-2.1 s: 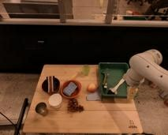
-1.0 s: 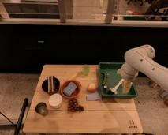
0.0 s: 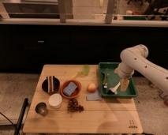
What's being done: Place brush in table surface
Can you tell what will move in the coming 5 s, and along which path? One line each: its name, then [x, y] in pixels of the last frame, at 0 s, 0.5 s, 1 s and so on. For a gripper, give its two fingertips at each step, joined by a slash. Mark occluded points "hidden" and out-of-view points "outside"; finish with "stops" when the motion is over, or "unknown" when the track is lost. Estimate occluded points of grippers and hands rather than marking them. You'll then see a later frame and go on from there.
robot's right gripper: [123, 92]/[116, 75] [123, 92]/[116, 76] [123, 93]/[116, 78] [123, 94]/[116, 79] [124, 95]/[117, 81] [124, 94]/[116, 79] [125, 91]/[116, 77] [124, 91]/[116, 77] [124, 91]/[115, 79] [123, 92]/[115, 81] [120, 89]/[118, 85]

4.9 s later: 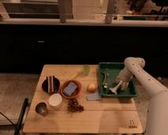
white dish brush with black bristles: [117, 86] [116, 85] [114, 82] [112, 81] [111, 80] [108, 85] [107, 88] [106, 91] [105, 93] [106, 96] [105, 100]
robot's right gripper: [121, 90]/[117, 84] [120, 86]/[119, 85] [119, 84]/[119, 83] [118, 83]/[117, 82] [117, 81]/[116, 80] [115, 85]/[114, 85] [113, 88]/[113, 87] [112, 91]/[112, 90] [112, 92]/[111, 92] [113, 95]/[112, 94] [112, 98]/[111, 97]

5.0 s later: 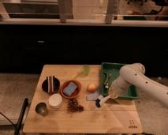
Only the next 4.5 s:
white dish brush with black bristles: [105, 100] [104, 102] [103, 104] [104, 106] [104, 108] [104, 109] [105, 110] [106, 111] [106, 112] [106, 113]
robot's right gripper: [112, 98]/[111, 97] [111, 101]/[110, 100] [110, 104]/[110, 103] [111, 105]/[110, 104] [112, 106]/[111, 105] [113, 107]/[112, 106] [114, 108]/[113, 107] [115, 110]/[113, 107] [119, 114]/[111, 105] [120, 115]/[112, 105]

